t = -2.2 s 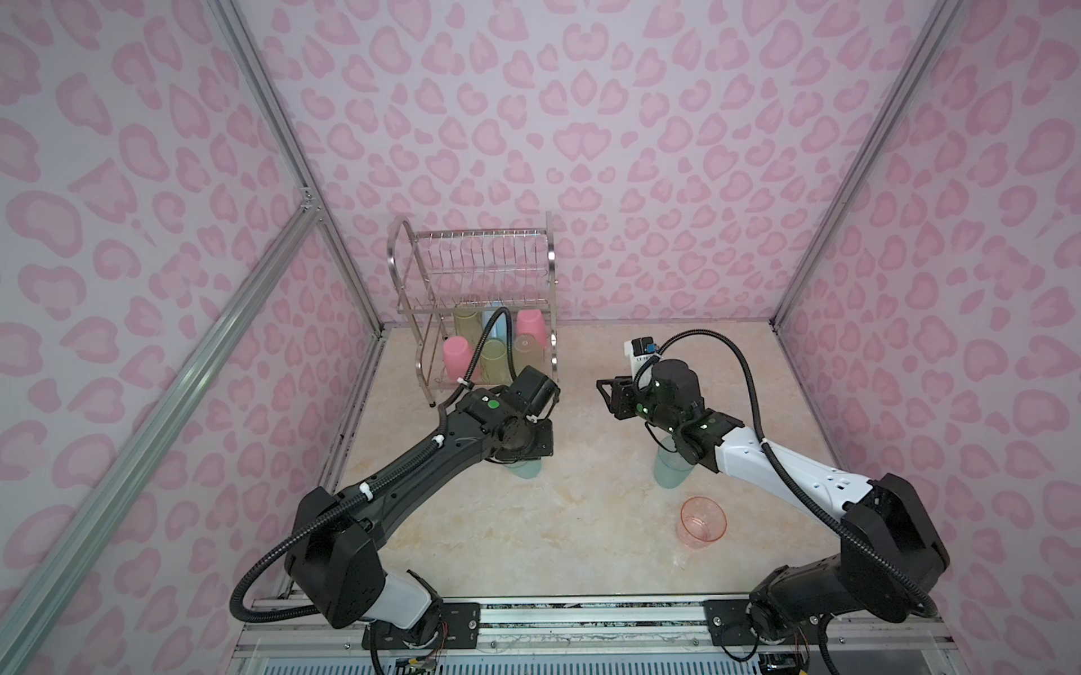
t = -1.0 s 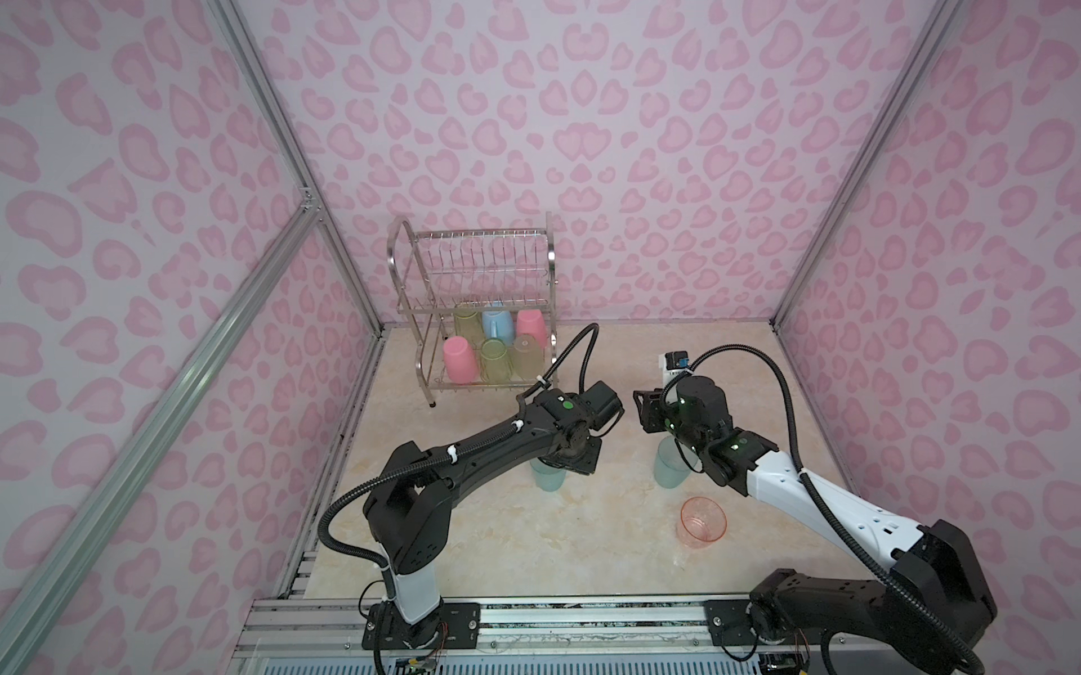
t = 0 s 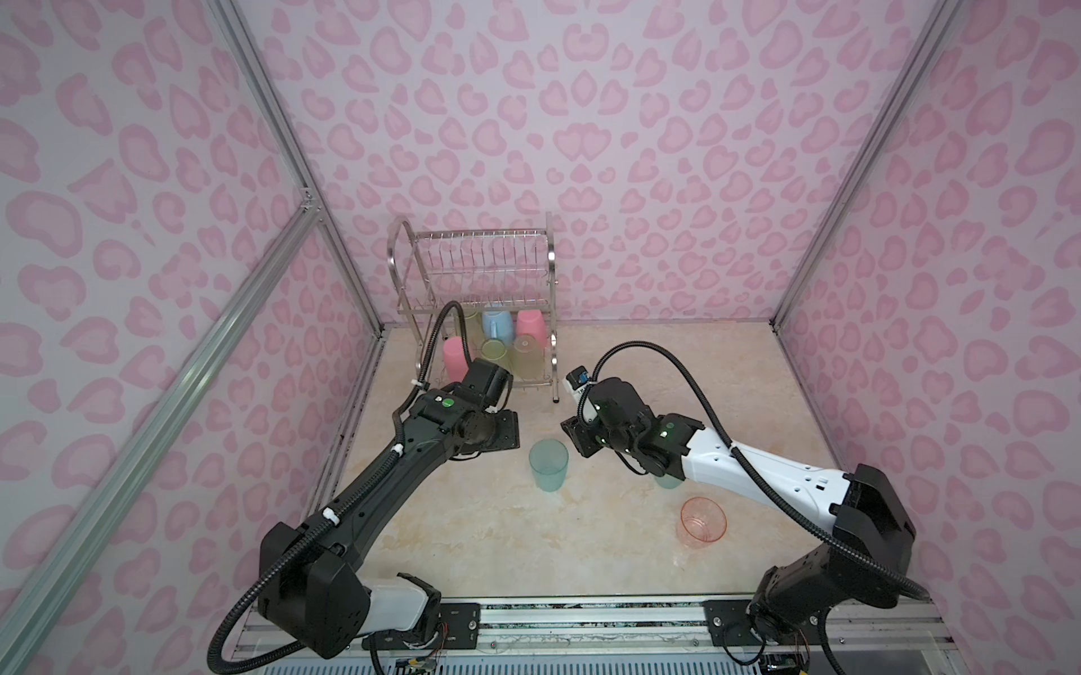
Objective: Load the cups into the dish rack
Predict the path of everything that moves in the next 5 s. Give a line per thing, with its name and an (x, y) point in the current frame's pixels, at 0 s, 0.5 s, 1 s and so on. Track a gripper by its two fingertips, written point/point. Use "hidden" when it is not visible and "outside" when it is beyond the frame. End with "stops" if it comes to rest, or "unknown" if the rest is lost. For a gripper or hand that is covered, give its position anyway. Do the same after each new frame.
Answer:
translucent teal cup: (547, 466) (547, 466) (549, 463) (559, 441) (563, 397) (558, 372) (553, 347) (550, 336) (549, 333) (535, 317) (499, 288)
robot's left gripper: (485, 440)/(516, 436) (478, 454)/(507, 446) (481, 456)/(510, 448) (483, 455)/(512, 444) (511, 420)/(530, 397) (527, 363)/(530, 339) (526, 348)/(528, 323) (533, 332)/(533, 307) (535, 326)/(536, 307) (511, 305)/(521, 288) (467, 268)/(488, 251)
robot's right gripper: (563, 425)/(580, 414) (553, 458)/(567, 445) (562, 457)/(569, 452) (573, 432)/(574, 432) (583, 380)/(584, 380) (581, 344)/(581, 344) (575, 341)/(575, 341) (572, 339)/(573, 339) (570, 340)/(571, 340) (587, 337)/(593, 340) (599, 344)/(608, 345)

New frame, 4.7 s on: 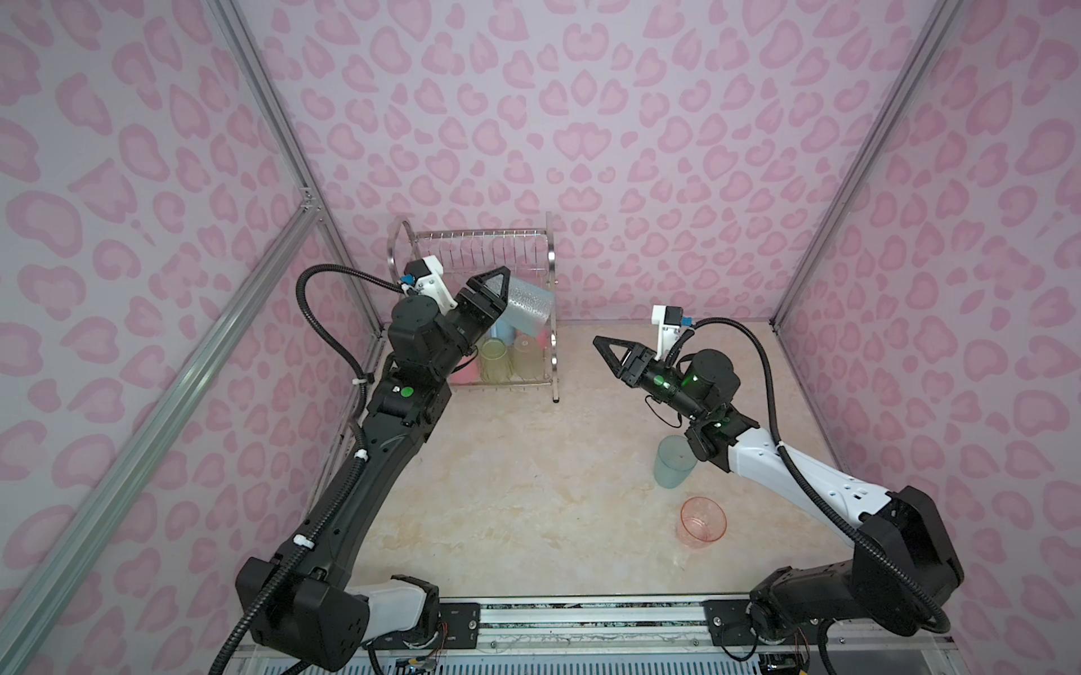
translucent teal cup: (522, 304) (483, 277) (459, 250) hidden hidden hidden hidden (432, 265) stops
robot's left gripper: (492, 288)/(507, 270) (448, 252)/(474, 238) (431, 229)/(463, 222) (417, 228)/(449, 224) (414, 242)/(445, 238) (411, 245)/(442, 241) (409, 247)/(448, 242) (399, 232)/(443, 226) (383, 248)/(431, 236) (397, 299)/(442, 283) (428, 302)/(471, 292)
robot's right gripper: (595, 339)/(602, 341) (599, 348)/(608, 347) (582, 362)/(593, 357) (570, 383)/(583, 371) (573, 388)/(586, 375) (574, 388)/(588, 375) (574, 387)/(588, 374) (576, 382)/(591, 370) (600, 387)/(617, 381) (640, 429)/(658, 422) (655, 452)/(672, 445)

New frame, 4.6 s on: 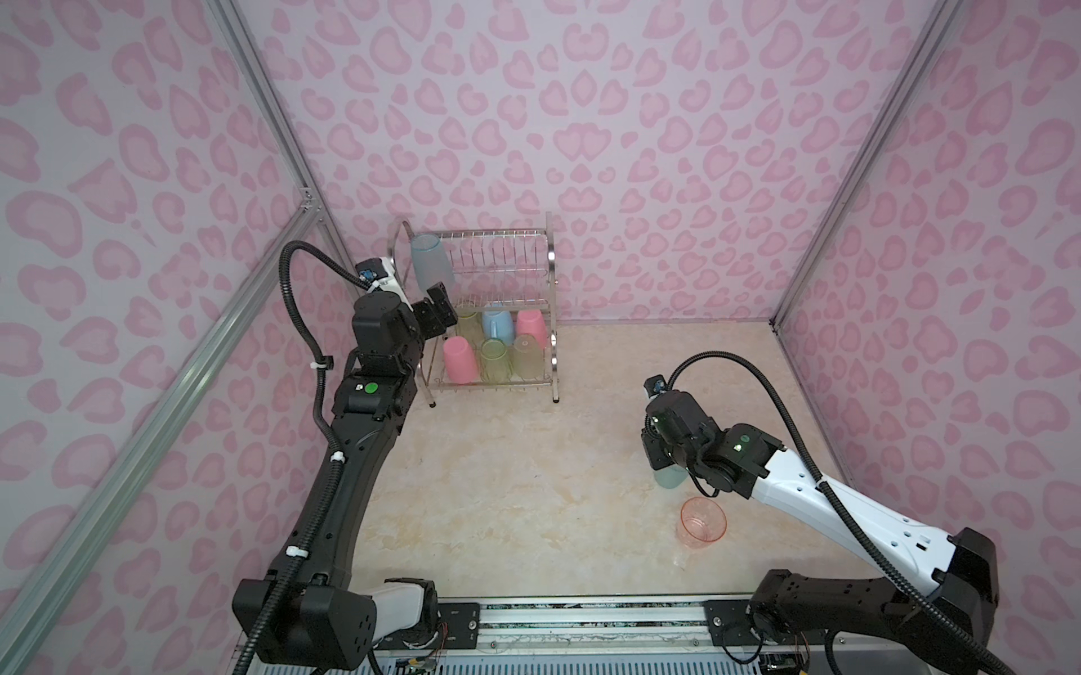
translucent teal cup: (674, 461) (673, 459) (672, 457) (671, 456) (627, 413) (574, 373) (531, 358) (506, 359) (497, 354) (491, 348) (486, 335)
robot's left gripper: (398, 301)/(443, 285) (436, 304)/(479, 296) (465, 319)/(506, 315) (464, 320)/(508, 317) (454, 341)/(496, 330) (476, 386)/(495, 358) (498, 385)/(492, 351) (499, 376)/(487, 342) (498, 363)/(486, 328) (501, 361)/(493, 330) (489, 343)/(492, 317)
robot's right gripper: (646, 435)/(665, 429) (655, 454)/(672, 447) (656, 465)/(666, 461) (656, 455)/(656, 454) (630, 420)/(631, 420) (580, 385)/(581, 384) (545, 370)/(545, 370) (513, 370)/(513, 369) (499, 367)/(500, 367) (496, 367)/(496, 366) (497, 373)/(505, 362)

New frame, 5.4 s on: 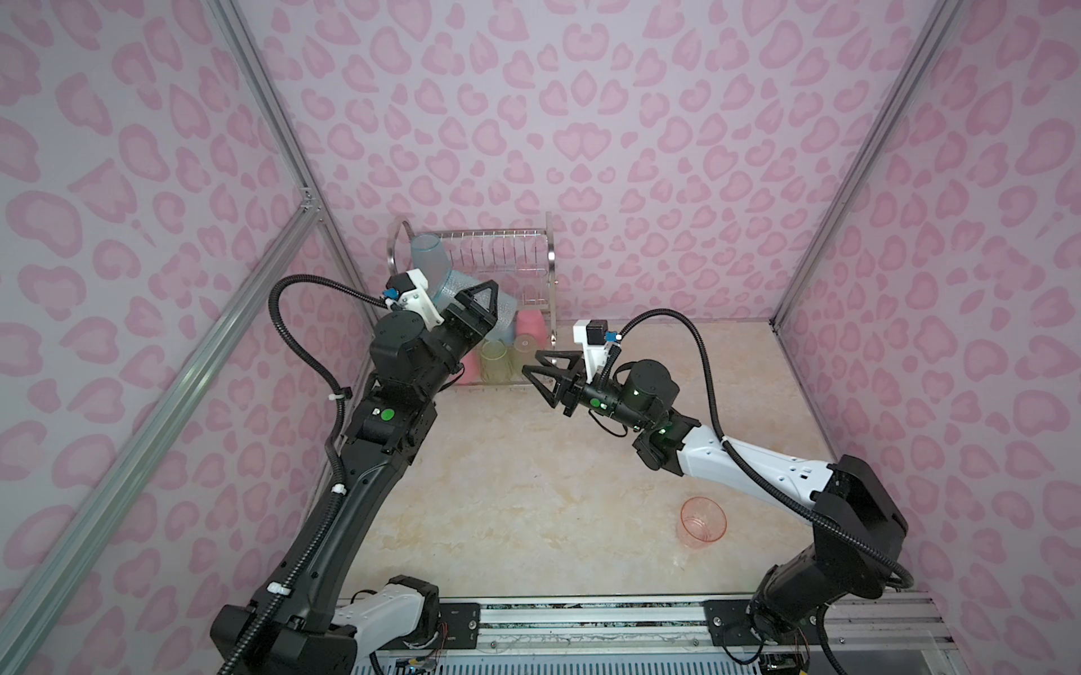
translucent teal cup: (483, 304) (471, 250) (472, 247) (475, 251) (478, 259) stops
robot's left gripper: (475, 305)/(495, 284) (461, 255)/(498, 246) (463, 239)/(501, 237) (459, 248)/(494, 246) (460, 258)/(493, 256) (460, 260)/(495, 258) (461, 261)/(500, 260) (460, 251)/(502, 251) (452, 231)/(498, 230) (457, 216)/(507, 217) (479, 256)/(530, 259)
robot's right gripper: (525, 367)/(536, 354) (562, 376)/(577, 362) (579, 376)/(595, 364) (582, 373)/(598, 362) (581, 373)/(597, 363) (580, 372)/(595, 362) (579, 373)/(594, 363) (579, 371)/(594, 361) (580, 369)/(596, 359) (609, 377)/(628, 371) (651, 441)/(670, 438)

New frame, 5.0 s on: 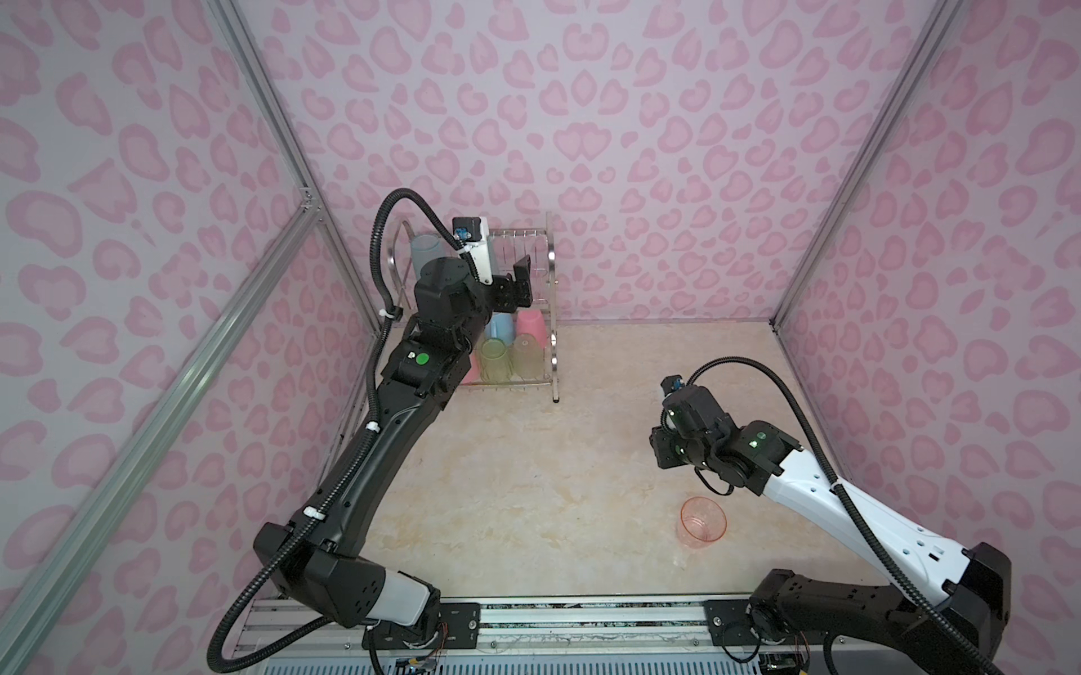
clear pink cup: (701, 521) (701, 521) (701, 521) (701, 521) hidden (618, 417) (598, 380) (582, 359) (576, 354) (571, 353) (558, 340)
robot's left gripper: (479, 256)/(530, 259) (506, 283)/(553, 291) (512, 284)/(559, 292) (517, 286)/(563, 294) (505, 289)/(552, 290) (506, 338)/(543, 322) (539, 373)/(552, 339) (564, 369)/(570, 333) (573, 362)/(576, 333) (570, 359)/(575, 331) (557, 355)/(571, 332)
robot's right gripper: (651, 441)/(670, 438) (665, 485)/(683, 482) (675, 515)/(692, 513) (677, 527)/(685, 525) (674, 509)/(675, 509) (622, 437)/(623, 436) (598, 395)/(599, 395) (580, 373)/(580, 372) (577, 369)/(577, 369) (574, 370)/(578, 366) (589, 373)/(603, 360)

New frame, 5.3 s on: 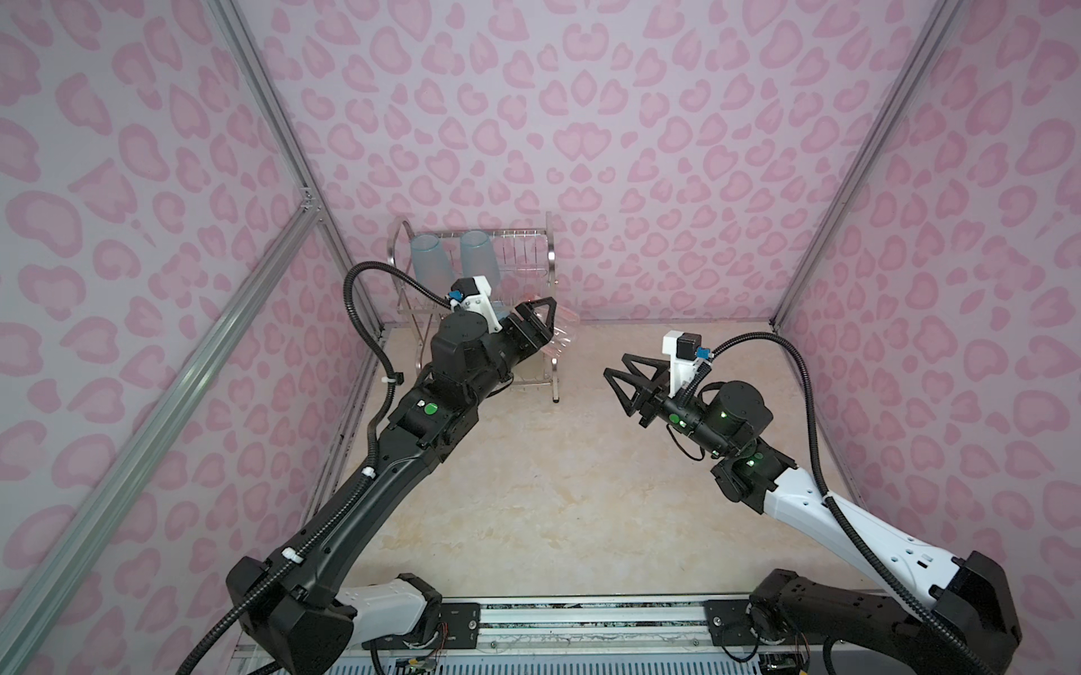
clear pink cup: (546, 326) (516, 277) (513, 251) (516, 247) hidden hidden hidden hidden hidden hidden (527, 267)
robot's left gripper: (528, 318)/(553, 301) (494, 260)/(532, 250) (478, 234)/(516, 226) (492, 239)/(528, 233) (494, 247)/(529, 241) (498, 252)/(532, 248) (500, 255)/(533, 252) (496, 253)/(535, 249) (500, 249)/(541, 244) (504, 246)/(544, 239) (506, 239)/(545, 230)

